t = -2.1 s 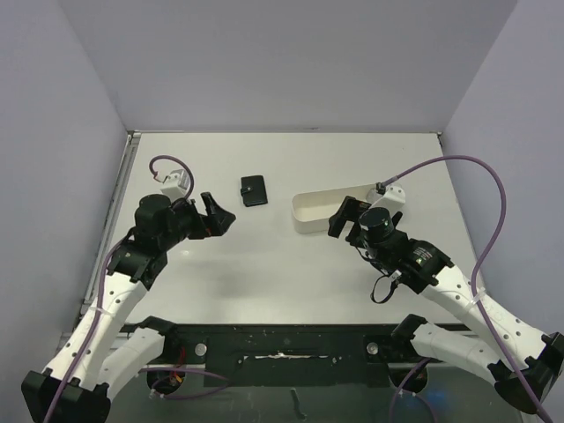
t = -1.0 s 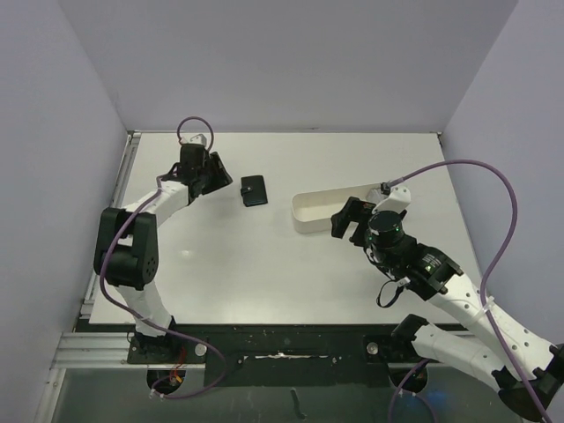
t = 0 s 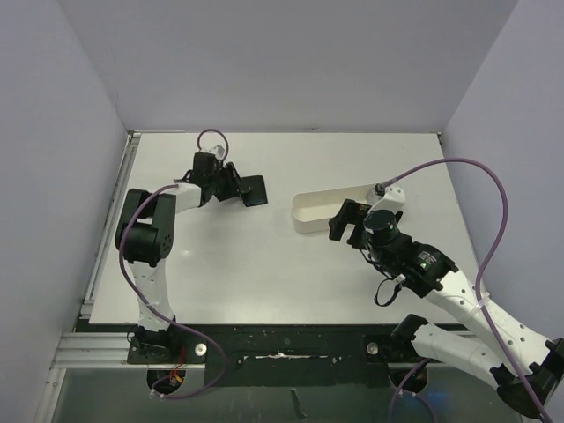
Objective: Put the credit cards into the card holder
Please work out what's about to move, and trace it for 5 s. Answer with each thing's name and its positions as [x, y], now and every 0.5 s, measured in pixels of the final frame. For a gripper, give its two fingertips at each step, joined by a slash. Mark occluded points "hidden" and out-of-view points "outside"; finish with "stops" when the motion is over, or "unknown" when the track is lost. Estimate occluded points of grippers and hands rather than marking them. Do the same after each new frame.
black card holder with blue sleeves: [254, 190] [253, 192] [250, 219] [266, 251] [286, 271] [290, 271] stops
robot's left gripper: [240, 192]/[248, 189] [242, 192]/[242, 192] [236, 218]/[236, 218] [255, 251]/[255, 251] [274, 268]/[274, 268] [277, 270]/[277, 270] [274, 272]/[277, 271] [278, 263]/[285, 261] [281, 273]/[288, 271] [284, 273]/[289, 272] [282, 270]/[284, 270]
robot's right gripper: [332, 221]/[362, 228] [336, 224]/[366, 230] [335, 227]/[365, 234] [328, 238]/[356, 244] [312, 259]/[320, 261] [297, 266]/[306, 271] [298, 268]/[298, 268] stops

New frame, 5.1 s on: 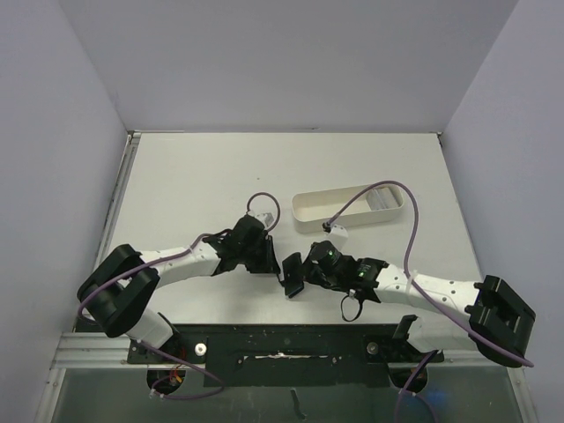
black card holder with blue sleeves: [293, 274] [296, 274] [298, 275] [299, 276] [301, 276] [305, 274] [304, 270] [304, 271] stops
robot's left gripper: [278, 271]/[279, 271] [273, 275]/[276, 275] [280, 275]/[288, 275] [280, 280]/[288, 279] [283, 279]/[283, 279] [290, 267]/[290, 267] [289, 269]/[289, 268] [285, 271]/[285, 271] [271, 273]/[273, 272] [274, 272]/[284, 271] [277, 272]/[286, 270]
robot's right gripper: [299, 270]/[300, 271] [302, 271]/[302, 271] [304, 271]/[304, 271] [306, 273]/[306, 273] [309, 274]/[315, 276] [301, 272]/[318, 275] [303, 275]/[311, 276] [313, 272]/[316, 273] [325, 279]/[326, 279] [324, 278]/[324, 279] [327, 282]/[328, 282]

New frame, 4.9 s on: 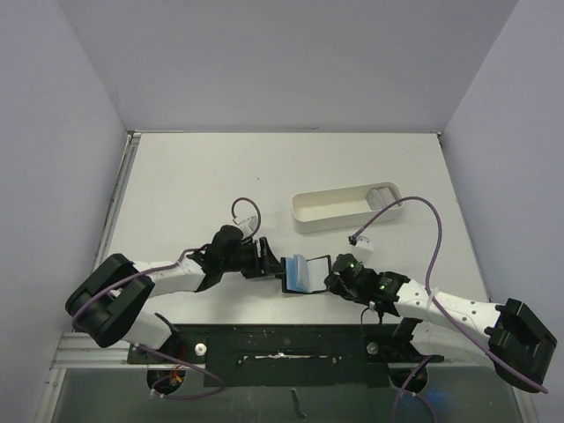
robot's left gripper: [275, 272]/[284, 271] [284, 273]/[291, 270] [288, 271]/[294, 268] stops
robot's right gripper: [326, 281]/[327, 281] [326, 282]/[327, 282] [326, 282]/[327, 282] [325, 282]/[326, 282] [322, 281]/[330, 283] [307, 268]/[319, 270] [293, 270]/[310, 274] [291, 272]/[305, 274] [293, 272]/[304, 274] [297, 274]/[314, 277] [300, 271]/[321, 274]

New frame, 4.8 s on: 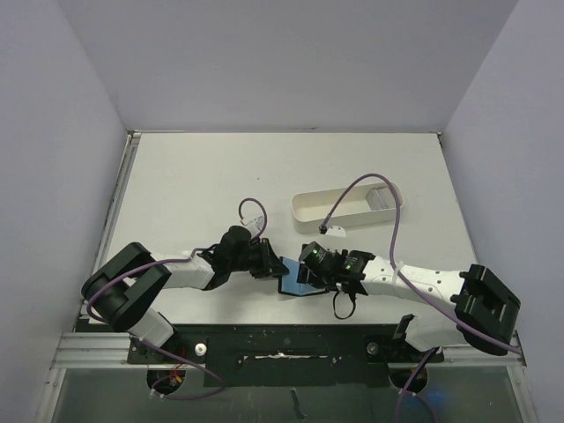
robot's right gripper: [302, 274]/[322, 277] [299, 269]/[316, 270] [291, 270]/[308, 271] [294, 271]/[302, 272] [292, 271]/[303, 272] [293, 271]/[303, 273] [290, 272]/[301, 273] [292, 273]/[299, 274] [294, 274]/[307, 275] [297, 274]/[316, 276] [295, 270]/[309, 271]

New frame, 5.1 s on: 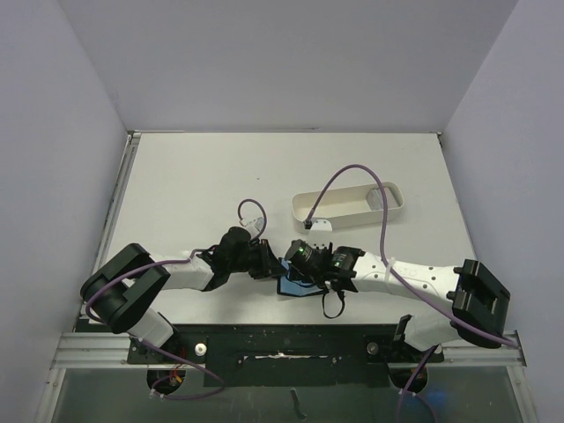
robot's left gripper: [287, 272]/[287, 272] [287, 272]/[287, 272] [285, 271]/[288, 270] [283, 271]/[288, 269] [274, 266]/[282, 263] [275, 270]/[282, 268] [277, 272]/[280, 271] [284, 269]/[287, 268] [285, 272]/[286, 272] [285, 268]/[285, 268] [281, 268]/[281, 268]
robot's right gripper: [295, 269]/[309, 270] [295, 268]/[307, 268] [304, 270]/[308, 270] [299, 271]/[303, 271] [296, 274]/[300, 274] [293, 274]/[297, 275] [295, 274]/[299, 275] [299, 278]/[302, 278] [301, 279]/[304, 279] [304, 265]/[313, 266] [342, 208]/[356, 210]

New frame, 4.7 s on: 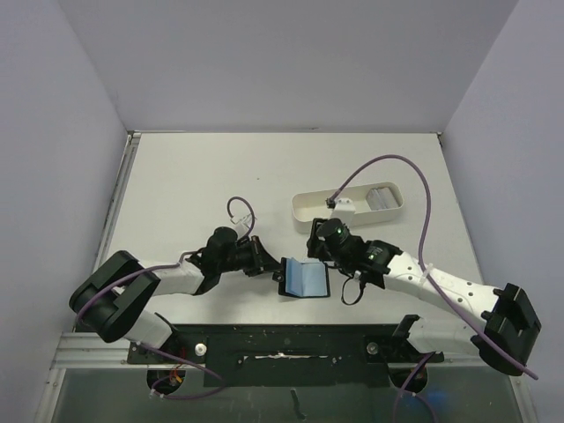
white oblong tray: [347, 207] [347, 207] [347, 207] [347, 207] [349, 207] [354, 204] stops
grey credit card: [375, 199] hidden hidden hidden hidden hidden hidden hidden [327, 228] [306, 247] [295, 265]
robot's left gripper: [283, 267]/[283, 267] [280, 270]/[280, 270] [280, 267]/[280, 267] [280, 268]/[280, 268] [278, 271]/[278, 271] [278, 272]/[278, 272] [277, 273]/[277, 273] [276, 272]/[276, 272] [266, 271]/[271, 270] [268, 260]/[272, 259] [271, 260]/[274, 259]
robot's right gripper: [311, 242]/[321, 243] [363, 200]/[378, 202] [372, 197]/[386, 196] [373, 202]/[387, 201] [379, 202]/[384, 201] [382, 200]/[383, 200] [381, 195]/[381, 195] [377, 187]/[377, 187] [357, 199]/[357, 199] [303, 253]/[303, 253] [300, 266]/[301, 266]

